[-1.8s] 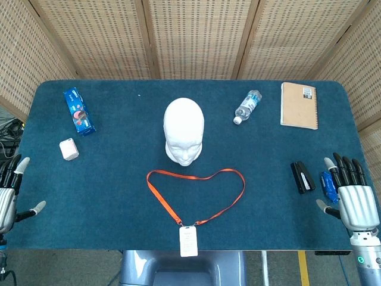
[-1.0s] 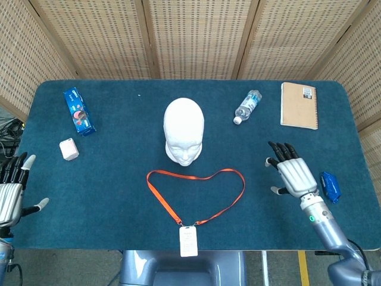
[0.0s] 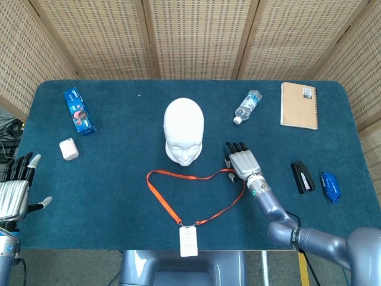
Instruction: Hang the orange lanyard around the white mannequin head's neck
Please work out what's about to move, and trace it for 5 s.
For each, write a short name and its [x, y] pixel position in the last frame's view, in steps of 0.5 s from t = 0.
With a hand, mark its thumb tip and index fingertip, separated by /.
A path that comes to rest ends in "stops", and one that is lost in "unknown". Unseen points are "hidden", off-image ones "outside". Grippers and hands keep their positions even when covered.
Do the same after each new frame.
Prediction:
orange lanyard with white badge: [192, 210] [192, 210] [192, 210] [193, 210] [193, 210] [193, 210] [193, 211] [192, 211] [183, 196] [178, 168] [180, 143]
left robot hand: [51, 198]/[39, 155] [57, 197]/[49, 155] [71, 194]/[67, 152] [118, 182]/[125, 151] [146, 175]/[154, 159] [155, 175]/[159, 168] [156, 175]/[159, 171] [152, 173]/[153, 170] [142, 158]/[144, 155] [139, 135]/[141, 131] [141, 114]/[142, 110]
right robot hand: [230, 175]/[229, 167] [229, 175]/[229, 170] [229, 176]/[229, 172] [230, 176]/[230, 173] [231, 176]/[231, 173] [232, 176]/[232, 173] [232, 177]/[232, 174] [228, 174]/[228, 171] [226, 161]/[226, 158] [225, 136]/[225, 133] [224, 110]/[225, 106]

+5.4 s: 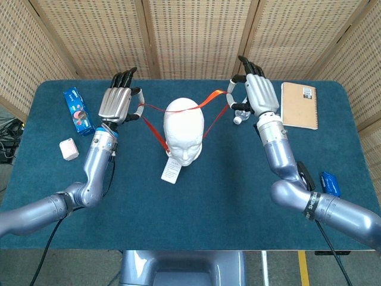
orange lanyard with white badge: [181, 136] [178, 145] [174, 151] [173, 152] [173, 152] [173, 152] [173, 152] [172, 153] [173, 158] [174, 168] [176, 174]
left robot hand: [142, 107]/[143, 104] [149, 113]/[146, 81] [141, 117]/[136, 70] [121, 142]/[121, 97] [120, 169]/[130, 139] [136, 179]/[148, 159] [153, 184]/[164, 166] [161, 189]/[172, 172] [162, 196]/[173, 181] [165, 209]/[178, 197] [171, 223]/[186, 215]
right robot hand: [228, 95]/[229, 92] [227, 102]/[232, 77] [232, 110]/[239, 72] [253, 129]/[258, 90] [285, 162]/[291, 121] [300, 187]/[306, 145] [303, 203]/[305, 163] stops

